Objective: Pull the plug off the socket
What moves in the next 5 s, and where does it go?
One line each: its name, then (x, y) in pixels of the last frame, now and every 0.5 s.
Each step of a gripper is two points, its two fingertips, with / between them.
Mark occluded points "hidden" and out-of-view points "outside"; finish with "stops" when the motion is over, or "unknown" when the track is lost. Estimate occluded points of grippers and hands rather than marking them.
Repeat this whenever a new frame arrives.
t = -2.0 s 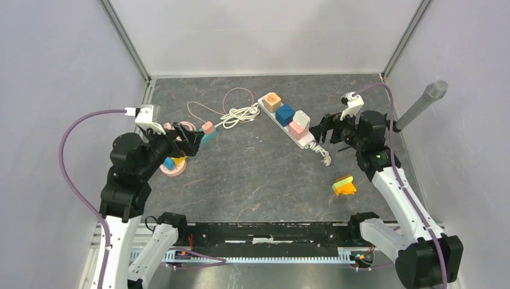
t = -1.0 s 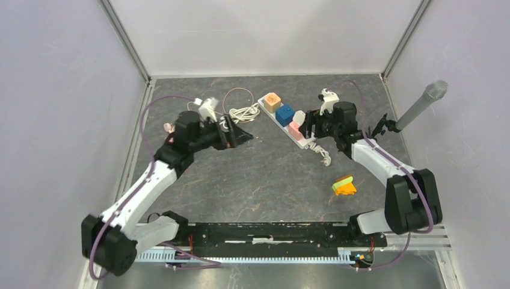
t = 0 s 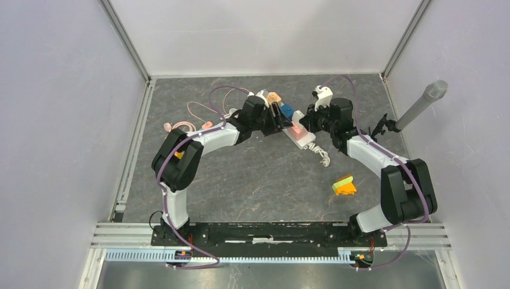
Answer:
white power strip: (287, 122) (287, 122) (287, 123) (288, 124) (288, 124) (288, 124) (288, 124) (288, 124) (288, 124) (288, 124) (292, 131)
white square plug: (300, 119) (300, 119) (301, 116) (303, 111) (308, 145) (298, 182) (301, 184) stops
blue cube plug: (285, 115) (285, 115) (285, 115) (285, 116) (285, 116) (285, 116) (285, 116) (285, 116) (285, 116) (286, 116) (291, 124)
short bundled white cord: (320, 154) (319, 155) (318, 157) (317, 158) (317, 158) (317, 158) (317, 158) (317, 158) (317, 158) (318, 159) (324, 167)
robot's left gripper: (282, 129)/(293, 125) (284, 132)/(292, 129) (286, 131)/(293, 128) (285, 131)/(293, 128) (268, 112)/(287, 111) (217, 142)/(238, 141) (219, 144)/(240, 145) (234, 135)/(254, 135) (240, 135)/(260, 136) (239, 139)/(259, 140) (254, 136)/(273, 135)
robot's right gripper: (301, 120)/(303, 119) (300, 121)/(303, 120) (300, 122)/(302, 122) (307, 109)/(309, 108) (312, 136)/(314, 135) (300, 183)/(302, 182) (302, 184)/(309, 183) (302, 165)/(319, 161) (290, 133)/(309, 126) (290, 135)/(306, 127) (299, 143)/(311, 136)

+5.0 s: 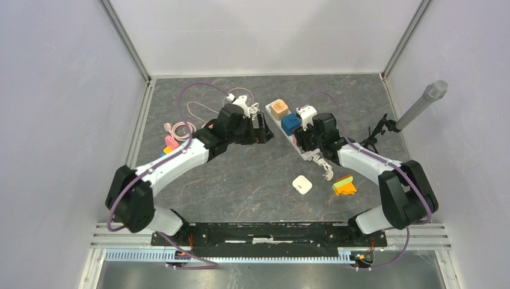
pink cube plug: (303, 137) (304, 139) (304, 139) (304, 139) (304, 139) (303, 139) (303, 138) (303, 138) (303, 135) (303, 129) (319, 129)
robot's left gripper: (254, 136)/(273, 135) (274, 131)/(291, 126) (280, 126)/(292, 122) (281, 127)/(291, 123) (282, 127)/(291, 124) (282, 127)/(290, 124) (283, 127)/(291, 124) (283, 127)/(291, 124) (283, 127)/(291, 124) (283, 127)/(291, 124) (278, 131)/(292, 127)
robot's right gripper: (299, 143)/(311, 136) (297, 147)/(315, 138) (298, 144)/(311, 137) (298, 143)/(309, 136) (298, 143)/(309, 136) (296, 142)/(308, 135) (297, 143)/(309, 136) (296, 143)/(308, 136) (295, 143)/(307, 136) (292, 133)/(305, 127) (317, 124)/(332, 124)

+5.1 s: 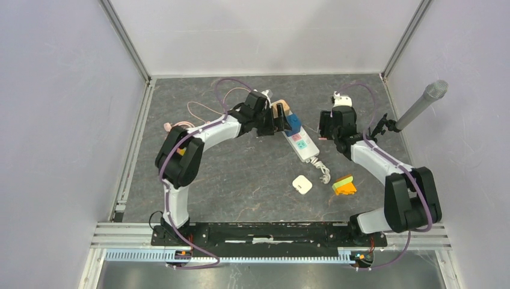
robot's left gripper: (275, 133)/(291, 129) (256, 135)/(275, 132) (248, 135)/(268, 132) (245, 135)/(265, 132) (237, 129)/(258, 126) (237, 128)/(256, 123) (262, 121)/(278, 114) (274, 123)/(285, 115) (278, 121)/(286, 115) stops
robot's right gripper: (321, 128)/(335, 129) (318, 130)/(331, 131) (316, 131)/(335, 133) (312, 124)/(331, 123) (287, 125)/(306, 119) (284, 126)/(296, 120) (289, 133)/(301, 127) (287, 136)/(303, 128) (288, 135)/(300, 129) stops

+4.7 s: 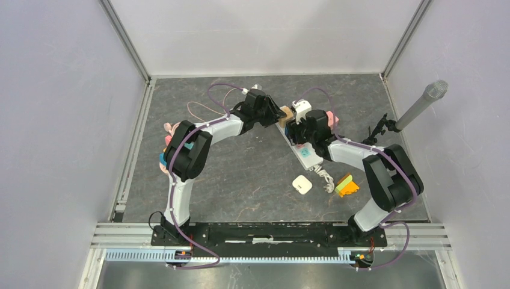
blue cube plug: (296, 132) (295, 132) (295, 133) (295, 132) (295, 132) (296, 131) (296, 127) (296, 135) (283, 163) (276, 186) (279, 181)
robot's left gripper: (279, 121)/(286, 116) (279, 120)/(285, 116) (278, 121)/(285, 117) (278, 121)/(285, 117) (279, 121)/(285, 117) (279, 121)/(285, 117) (279, 121)/(286, 118) (267, 130)/(285, 125) (238, 118)/(259, 113) (236, 123)/(257, 118) (238, 124)/(258, 120)
robot's right gripper: (287, 135)/(299, 129) (287, 135)/(299, 129) (286, 135)/(298, 129) (287, 134)/(299, 129) (288, 134)/(299, 129) (289, 134)/(301, 128) (288, 134)/(300, 127) (292, 131)/(305, 125) (278, 170)/(286, 163) (272, 191)/(279, 183) (270, 187)/(281, 174)

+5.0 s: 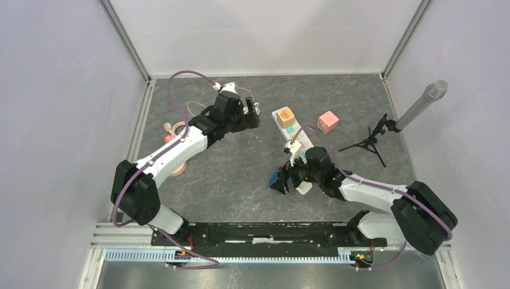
orange cube plug: (285, 117) (285, 117) (285, 117) (285, 117) (285, 117) (280, 116) (277, 115) stops
robot's left gripper: (238, 124)/(259, 120) (255, 117)/(274, 116) (276, 109)/(293, 115) (284, 109)/(295, 119) (283, 115)/(290, 124) (279, 113)/(286, 122) (276, 112)/(283, 120) stops
robot's right gripper: (271, 185)/(282, 172) (286, 150)/(306, 143) (300, 150)/(319, 144) (300, 157)/(319, 153) (300, 156)/(319, 153) (296, 153)/(313, 148) stops

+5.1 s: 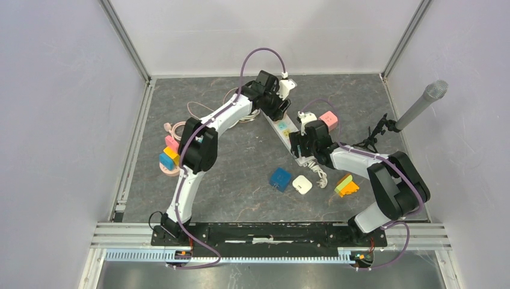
orange cube plug: (277, 113) (276, 113) (277, 122) (280, 140) (276, 143) (269, 143) (268, 143) (268, 143) (268, 143) (268, 143) hidden
teal power strip: (198, 140) (198, 140) (198, 140) hidden hidden (198, 140) (198, 140) (198, 140) (206, 143) (210, 147) (210, 148)
small salmon charger plug: hidden hidden hidden hidden hidden (208, 127) (208, 127) (208, 127) (215, 129) (220, 133) (218, 133)
robot's left gripper: (275, 109)/(283, 118) (277, 104)/(286, 114) (272, 126)/(282, 130) (277, 140)/(288, 140) (269, 141)/(284, 141) (243, 122)/(262, 123) (187, 116)/(208, 111) (188, 126)/(197, 122) (203, 128)/(212, 124) (207, 133)/(215, 129) (197, 135)/(203, 132)
robot's right gripper: (294, 151)/(311, 146) (294, 149)/(310, 144) (301, 145)/(317, 141) (307, 127)/(326, 123) (309, 129)/(329, 125) (309, 131)/(329, 127) (305, 138)/(323, 134) (304, 140)/(322, 136) (302, 143)/(319, 138) (265, 156)/(278, 149) (227, 146)/(241, 134)

